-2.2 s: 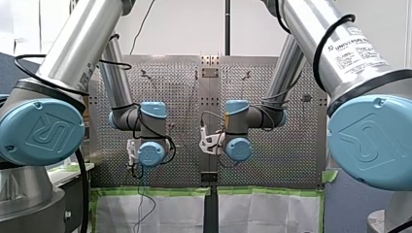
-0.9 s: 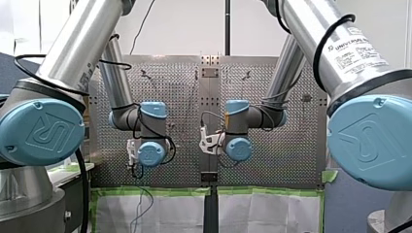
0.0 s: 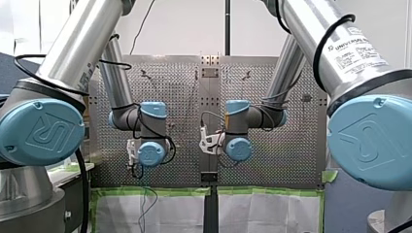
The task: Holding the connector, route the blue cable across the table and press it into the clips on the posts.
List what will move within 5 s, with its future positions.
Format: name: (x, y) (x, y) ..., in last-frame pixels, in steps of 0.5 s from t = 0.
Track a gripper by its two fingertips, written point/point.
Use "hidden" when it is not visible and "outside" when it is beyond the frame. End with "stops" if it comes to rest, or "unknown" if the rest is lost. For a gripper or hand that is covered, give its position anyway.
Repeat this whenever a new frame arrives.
thin blue cable: (148, 187) (148, 187) (148, 187) (147, 187) (148, 187) (148, 187) (146, 188) (144, 190) (144, 186) (144, 177) (143, 168)
left gripper: (162, 143)/(164, 145) (162, 143)/(164, 145) (162, 143)/(164, 145) (162, 143)/(164, 145) (162, 143)/(164, 145) (161, 143)/(164, 146) (157, 147)/(160, 149) (152, 152)/(154, 154) (152, 144)/(154, 146) (150, 129)/(153, 132) (149, 113)/(151, 116)
right gripper: (227, 143)/(229, 144) (227, 143)/(229, 144) (227, 143)/(229, 144) (227, 143)/(229, 144) (227, 143)/(229, 144) (227, 143)/(229, 144) (226, 149)/(228, 151) (225, 161)/(227, 162) (215, 149)/(217, 150) (205, 125)/(208, 127) (201, 102)/(203, 103)

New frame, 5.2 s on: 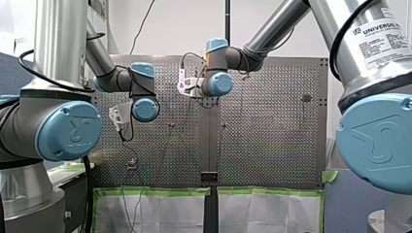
thin blue cable: (143, 165) (138, 157) (131, 145) (131, 145) (132, 144) (132, 143) (132, 141) (132, 141) (132, 142) (133, 143) (134, 145)
left gripper: (148, 107)/(151, 109) (144, 92)/(147, 95) (140, 75)/(143, 78) (140, 75)/(142, 77) (139, 74)/(142, 77) (139, 74)/(142, 77) (137, 78)/(140, 80) (135, 82)/(138, 84) stops
right gripper: (199, 92)/(202, 93) (193, 83)/(196, 84) (189, 76)/(192, 77) (188, 73)/(191, 74) (187, 69)/(190, 70) (186, 66)/(189, 67) (186, 64)/(189, 65) (186, 65)/(189, 66) (184, 67)/(187, 69) (182, 72)/(185, 73) (182, 79)/(185, 80)

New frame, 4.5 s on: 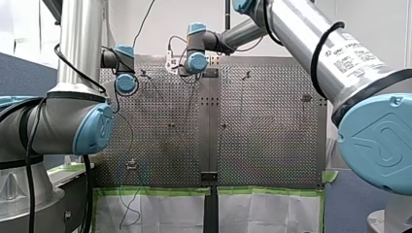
left gripper: (132, 83)/(135, 86) (133, 81)/(135, 84) (137, 77)/(140, 80) (142, 74)/(145, 77) (147, 73)/(149, 76) (150, 76)/(152, 78) (152, 79)/(154, 82) (152, 80)/(155, 83) (152, 85)/(155, 87) (152, 94)/(155, 97) (152, 106)/(155, 109)
right gripper: (182, 72)/(185, 73) (182, 79)/(185, 80) (182, 79)/(185, 80) (182, 79)/(185, 80) (182, 79)/(185, 80) (183, 79)/(185, 80) (184, 80)/(186, 81) (184, 80)/(187, 81) (184, 81)/(187, 82) (184, 93)/(187, 94) (185, 105)/(187, 106)

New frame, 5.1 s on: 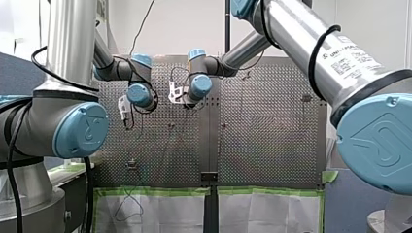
thin blue cable: (138, 138) (137, 137) (138, 136) (137, 133) (134, 129) (133, 125) (133, 124) stops
left gripper: (152, 108)/(154, 111) (153, 120)/(155, 123) (154, 127)/(157, 129) (155, 129)/(158, 132) (155, 127)/(158, 130) (156, 124)/(158, 127) (156, 124)/(158, 126) (155, 127)/(158, 130) (157, 129)/(160, 132) (163, 126)/(165, 128) (172, 126)/(175, 127)
right gripper: (185, 106)/(187, 107) (186, 114)/(189, 115) (190, 121)/(192, 123) (192, 128)/(194, 129) (196, 127)/(199, 129) (202, 125)/(205, 126) (205, 123)/(208, 125) stops

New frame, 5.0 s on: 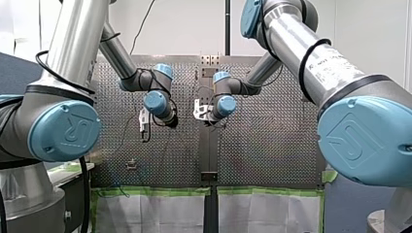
thin blue cable: (136, 123) (137, 123) (137, 123) (138, 123) (138, 123) (138, 123) (138, 121) (139, 118) (142, 115) (143, 113) (144, 112)
left gripper: (173, 126)/(176, 127) (180, 127)/(182, 129) (182, 127)/(185, 129) (184, 126)/(187, 128) (187, 125)/(189, 127) (187, 125)/(189, 127) (186, 121)/(188, 123) (183, 109)/(186, 111) (182, 93)/(184, 96) (180, 83)/(183, 85) (180, 76)/(182, 79)
right gripper: (208, 124)/(210, 125) (209, 124)/(212, 125) (210, 124)/(212, 125) (211, 124)/(213, 125) (211, 124)/(214, 125) (211, 124)/(214, 125) (210, 119)/(213, 121) (211, 107)/(213, 108) (212, 93)/(215, 94) (213, 79)/(216, 81) (215, 67)/(218, 68)

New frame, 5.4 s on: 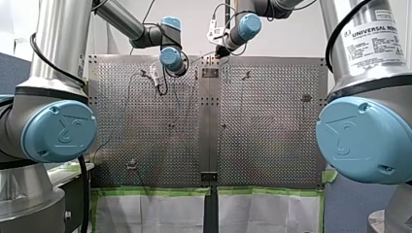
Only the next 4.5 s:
left gripper: (179, 71)/(182, 73) (179, 74)/(181, 77) (178, 78)/(181, 80) (179, 81)/(182, 83) (180, 83)/(183, 85) (181, 84)/(184, 87) (182, 85)/(184, 87) (183, 84)/(186, 86) (189, 77)/(192, 79) (197, 73)/(200, 75)
right gripper: (216, 57)/(219, 58) (218, 65)/(220, 66) (220, 73)/(222, 75) (223, 77)/(225, 78) (227, 78)/(229, 79) (229, 78)/(231, 79) stops

